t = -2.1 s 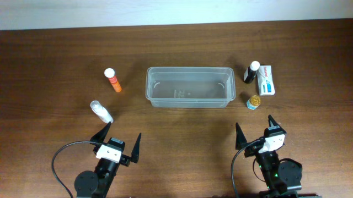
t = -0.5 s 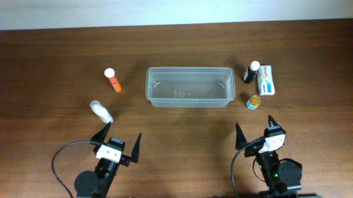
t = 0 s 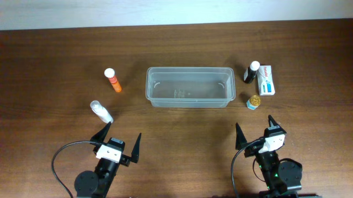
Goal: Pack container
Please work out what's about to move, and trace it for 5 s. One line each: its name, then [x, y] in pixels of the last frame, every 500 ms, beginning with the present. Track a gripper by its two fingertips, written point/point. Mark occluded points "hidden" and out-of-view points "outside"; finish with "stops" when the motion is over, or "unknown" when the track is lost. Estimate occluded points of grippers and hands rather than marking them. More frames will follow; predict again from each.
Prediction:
robot's right gripper: [238, 124]/[266, 118] [226, 132]/[251, 115] [257, 128]/[293, 115] [266, 102]/[302, 96] [268, 87]/[298, 97] [256, 92]/[282, 104] [255, 90]/[280, 103] [251, 96]/[273, 108] [250, 96]/[272, 108] [243, 100]/[266, 110] [244, 99]/[266, 108]

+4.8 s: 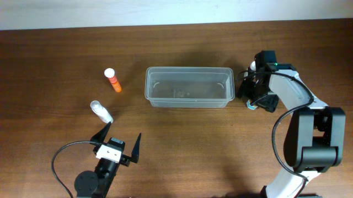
small jar with gold lid: [254, 102] [254, 102] [254, 102] [254, 102] [254, 103] [255, 106] [262, 99] [239, 81] [227, 83] [215, 85] [209, 88]
robot's right gripper: [242, 99]/[264, 108] [247, 99]/[264, 106] [249, 98]/[262, 103] [248, 100]/[261, 105] [249, 101]/[259, 105] [251, 105]/[258, 107] [257, 97]/[264, 99] [231, 78]/[239, 80] [207, 80]/[216, 81] [205, 84]/[213, 84] [204, 87]/[212, 87]

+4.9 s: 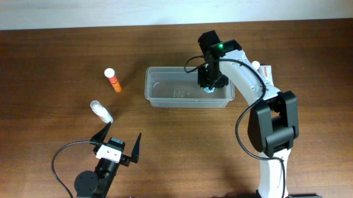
small jar with gold lid: [210, 87] [208, 95] [210, 100] stops
robot's right gripper: [204, 86]/[213, 86] [203, 88]/[213, 88] [205, 89]/[215, 89] [218, 59]/[247, 59] [263, 67]/[290, 69] [267, 76]/[292, 79] [265, 82]/[289, 83] [263, 79]/[285, 84] [271, 55]/[296, 59] [245, 64]/[270, 63] [243, 68]/[266, 66]

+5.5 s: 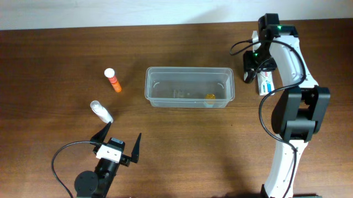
dark bottle with white cap: [251, 73] [251, 73] [251, 73] [251, 73] [255, 71] [252, 59] [223, 66] [222, 74] [221, 82] [220, 85] [220, 87]
robot's right gripper: [246, 71]/[260, 70] [247, 70]/[258, 70] [249, 70]/[257, 70] [250, 70]/[255, 70] [253, 71]/[258, 71] [255, 53]/[259, 54] [223, 65]/[227, 64] [216, 78]/[220, 77] [220, 79]/[224, 79] [218, 82]/[222, 82] [216, 85]/[222, 84]

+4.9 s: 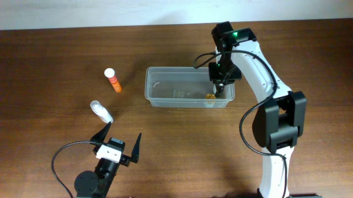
robot's right gripper: [217, 84]/[221, 84] [219, 83]/[226, 83] [220, 83]/[227, 83] [220, 82]/[228, 82] [224, 68]/[236, 68] [259, 57]/[285, 57] [261, 73]/[284, 72] [256, 84]/[277, 82] [255, 83]/[276, 82] [255, 85]/[273, 83] [259, 84]/[268, 83]

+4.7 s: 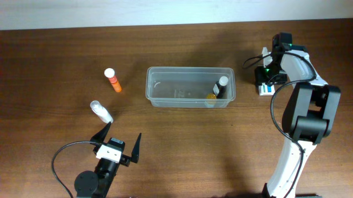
white Panadol box: [266, 80] [266, 82] [269, 66] [237, 72] [201, 92] [202, 87] [203, 85] [203, 85] [203, 85] [200, 87] [193, 91]
robot's right gripper: [257, 84]/[270, 83] [259, 85]/[268, 85] [261, 68]/[270, 68] [238, 56]/[248, 56] [193, 89]/[203, 84] [189, 84]/[198, 78] [189, 81]/[201, 74] [215, 72]/[216, 72] [214, 78]/[214, 78] [204, 79]/[204, 79] [198, 80]/[198, 80]

